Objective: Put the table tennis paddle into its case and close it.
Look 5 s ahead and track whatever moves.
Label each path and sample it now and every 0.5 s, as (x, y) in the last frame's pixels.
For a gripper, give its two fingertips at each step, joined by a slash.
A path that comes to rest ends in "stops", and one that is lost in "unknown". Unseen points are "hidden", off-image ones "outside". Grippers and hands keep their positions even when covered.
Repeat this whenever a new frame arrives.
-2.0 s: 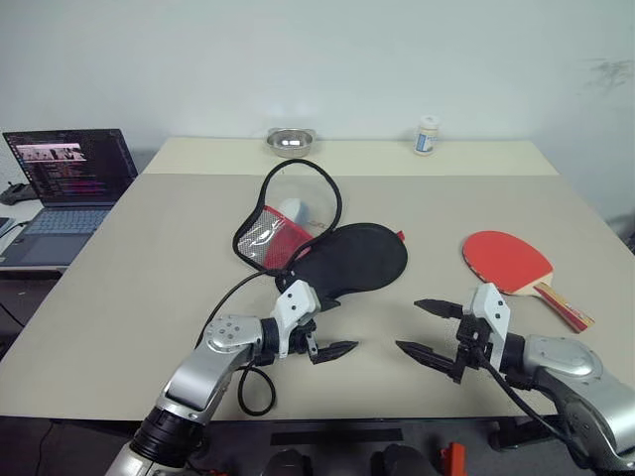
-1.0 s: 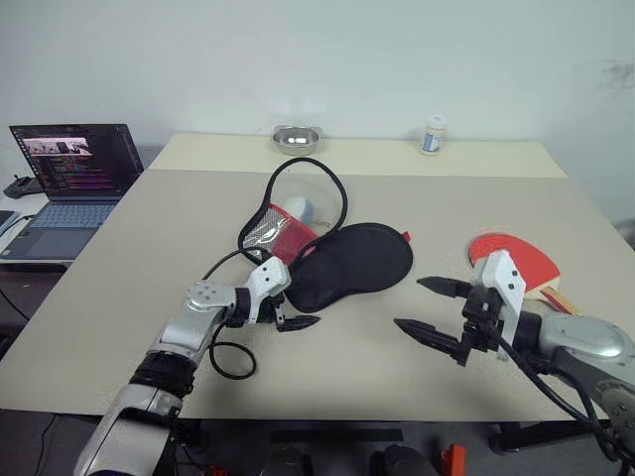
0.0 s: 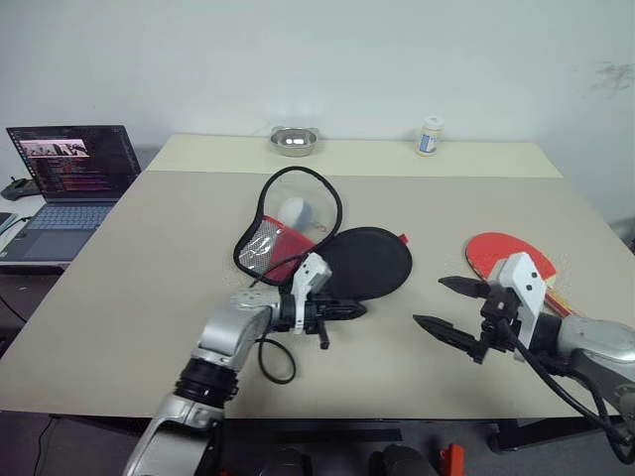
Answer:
red and black paddle case: (320, 248) (319, 249) (319, 250) (320, 250) (324, 254) (333, 254) (341, 254) (346, 254) (342, 253) (337, 253) (347, 255)
left gripper: (367, 310)/(360, 303) (341, 323)/(328, 301) (317, 327)/(300, 295) (325, 327)/(316, 317) (333, 321)/(326, 313) (350, 319)/(340, 304) (366, 317)/(353, 294) (354, 309)/(345, 282) (339, 305)/(331, 275) (323, 301)/(316, 268) (332, 306)/(325, 271)
right gripper: (413, 316)/(438, 280) (415, 320)/(440, 284) (418, 323)/(442, 287) (418, 320)/(443, 285) (419, 322)/(444, 286) (419, 316)/(445, 282) (419, 309)/(445, 278) (412, 299)/(438, 276) (398, 294)/(415, 276) (385, 290)/(392, 277) (403, 285)/(409, 275)

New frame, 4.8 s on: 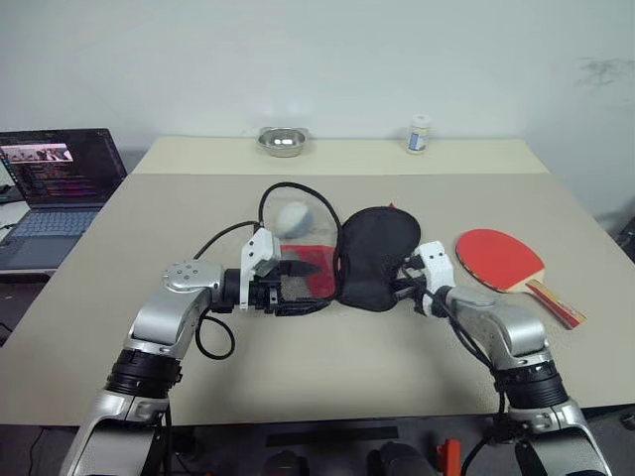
red table tennis paddle: (508, 267) (508, 267) (508, 267) (508, 267) (508, 267) (506, 266) (506, 260) (462, 227) (405, 239) (393, 247) (394, 248)
red and black paddle case: (338, 251) (361, 262) stops
blue and white plush keychain: (293, 220) (309, 224) stops
left gripper: (329, 303)/(321, 269) (336, 310)/(330, 275) (343, 313)/(336, 276) (363, 303)/(357, 265) (370, 301)/(364, 262) (369, 301)/(364, 263) (368, 301)/(363, 263) (356, 296)/(348, 259) (344, 289)/(335, 255) (342, 287)/(333, 252) (326, 287)/(317, 259)
right gripper: (387, 283)/(392, 272) (428, 289)/(434, 281) (442, 277)/(469, 264) (514, 291)/(551, 281) (527, 297)/(560, 289) (520, 293)/(544, 286) (516, 287)/(533, 280) (470, 260)/(485, 254) (410, 274)/(423, 267) (396, 280)/(409, 273) (396, 282)/(413, 267)

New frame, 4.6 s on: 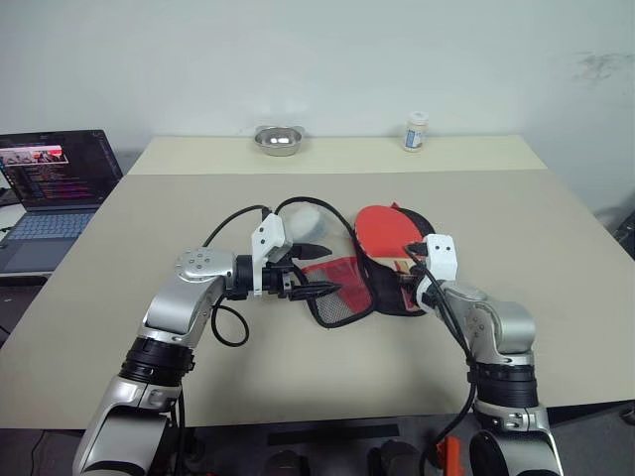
red table tennis paddle: (393, 248) (395, 248) (397, 249) (399, 249) (402, 249) (403, 249) (402, 249) (396, 248) (388, 253) (372, 278) (356, 303)
red and black paddle case: (357, 262) (357, 262) (357, 262) (363, 261) (393, 255) (404, 258) (402, 258) (397, 257) (388, 262) (373, 288) (358, 314)
blue and white plush keychain: (308, 224) (308, 224) (308, 224) (308, 224) (313, 222) (314, 221) (312, 221) (307, 222) (300, 226) (285, 242) (271, 257)
left gripper: (342, 287)/(332, 252) (321, 287)/(313, 260) (300, 287)/(293, 269) (296, 275)/(293, 269) (375, 244)/(372, 240) (389, 243)/(386, 239) (342, 252)/(339, 247) (338, 251)/(335, 247) (333, 258)/(330, 253) (324, 283)/(321, 278) (316, 308)/(313, 302)
right gripper: (396, 281)/(409, 273) (397, 282)/(414, 265) (397, 284)/(419, 257) (408, 287)/(433, 252) (436, 274)/(461, 237) (443, 266)/(471, 238) (431, 257)/(464, 251) (416, 263)/(440, 258) (404, 271)/(416, 269) (391, 298)/(401, 295) (377, 325)/(386, 321)

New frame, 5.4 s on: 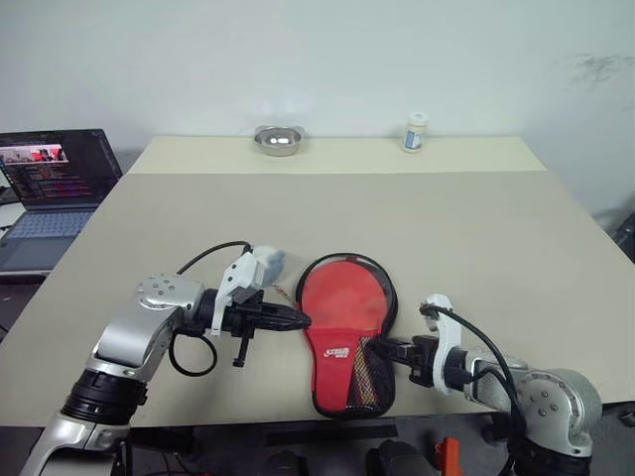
blue and white plush keychain: (265, 266) (270, 265) (268, 265) (272, 264) (270, 265) (272, 265) (280, 264) hidden hidden (444, 238) (440, 241)
left gripper: (312, 323)/(309, 317) (317, 315)/(315, 310) (324, 303)/(321, 298) (310, 290)/(303, 264) (290, 277)/(274, 250) (286, 270)/(271, 252) (298, 263)/(290, 254) (337, 248)/(330, 239) (376, 233)/(371, 224) (425, 237)/(421, 228) (438, 238)/(431, 225)
right gripper: (367, 344)/(375, 340) (373, 350)/(381, 345) (391, 351)/(410, 316) (324, 325)/(345, 296) (319, 328)/(340, 296) (320, 324)/(342, 293) (325, 321)/(347, 289) (327, 327)/(348, 294) (329, 333)/(349, 299) (332, 338)/(352, 303) (333, 339)/(353, 304)

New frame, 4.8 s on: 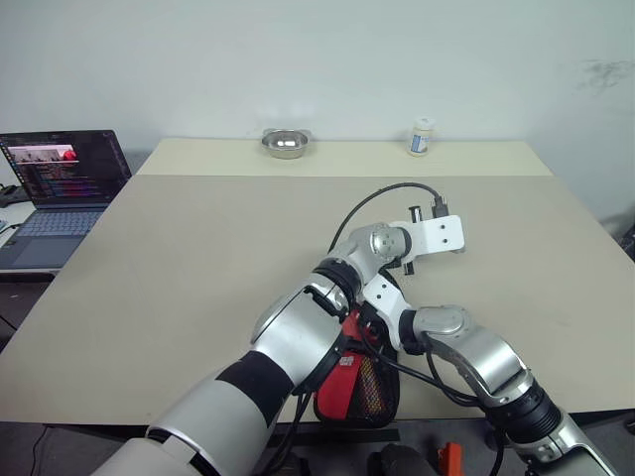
red table tennis paddle: (351, 329) (351, 329) (351, 329) (351, 329) (353, 329) (355, 329) (356, 329) (359, 331) (369, 334) (376, 341) (383, 354)
red and black paddle case: (353, 342) (353, 342) (353, 342) (353, 342) (355, 342) (357, 342) (358, 342) (361, 343) (371, 345) (378, 351) (384, 364)
blue and white plush keychain: (447, 240) (428, 243) (413, 246) (413, 246) (413, 247) (416, 248) (419, 250) (437, 265) (462, 298) (470, 368) (469, 410)
left gripper: (449, 246)/(447, 236) (420, 226)/(405, 210) (389, 214)/(365, 191) (369, 277)/(354, 245) (368, 310)/(357, 275) (372, 307)/(360, 272) (374, 311)/(363, 276) (379, 324)/(372, 286) (388, 326)/(381, 288) (394, 328)/(386, 290) (397, 327)/(388, 288)
right gripper: (334, 340)/(354, 304) (331, 338)/(351, 304) (330, 329)/(354, 296) (388, 283)/(420, 255) (413, 253)/(441, 235) (399, 240)/(418, 230) (406, 243)/(418, 235) (426, 259)/(436, 251) (455, 301)/(462, 288) (459, 364)/(470, 355) (458, 413)/(470, 400)

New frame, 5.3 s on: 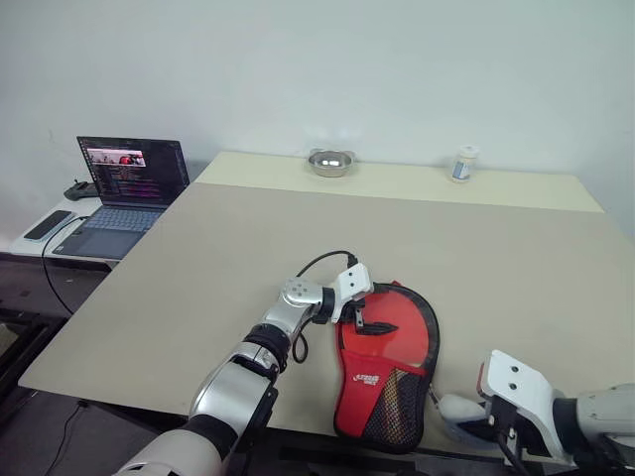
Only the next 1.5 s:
blue and white plush keychain: (469, 420) (456, 472) hidden hidden
left gripper: (399, 328)/(390, 290) (402, 327)/(392, 289) (400, 327)/(392, 287) (382, 325)/(376, 285)
right gripper: (456, 424)/(468, 411) (452, 474)/(465, 467) (450, 395)/(468, 370) (433, 313)/(455, 281)

